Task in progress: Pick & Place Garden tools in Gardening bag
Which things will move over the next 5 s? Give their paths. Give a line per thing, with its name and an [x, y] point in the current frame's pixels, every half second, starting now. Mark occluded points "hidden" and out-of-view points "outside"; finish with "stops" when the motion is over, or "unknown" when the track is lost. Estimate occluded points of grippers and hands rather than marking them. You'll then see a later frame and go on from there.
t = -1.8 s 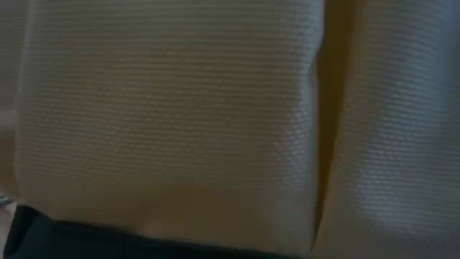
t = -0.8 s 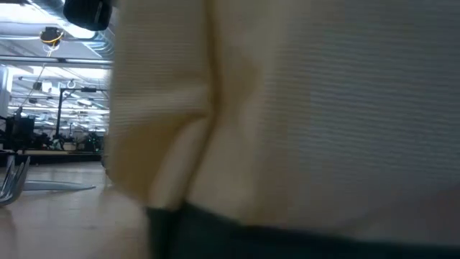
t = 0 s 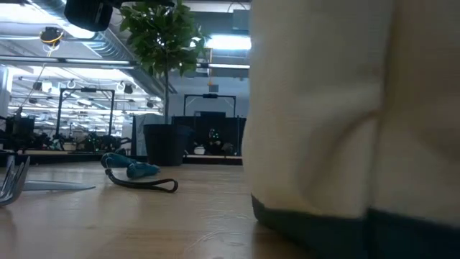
cream and green gardening bag: [374, 108] [385, 108] [383, 108] [376, 108] [353, 108] [326, 108] [309, 108] stops

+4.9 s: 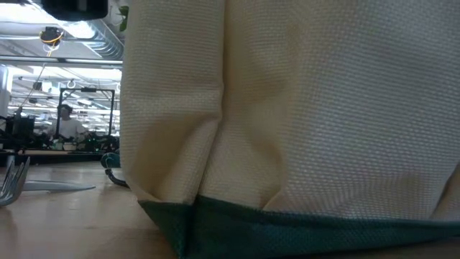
cream and green gardening bag: [309, 108] [309, 108] [309, 108] [308, 107] [300, 103] [256, 100] [227, 100] [231, 101] stops

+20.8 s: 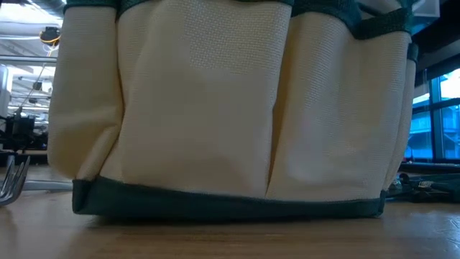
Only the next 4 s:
cream and green gardening bag: [234, 101] [236, 101] [236, 101] [234, 101] [235, 101] [238, 100] [253, 93] [268, 86] [262, 92]

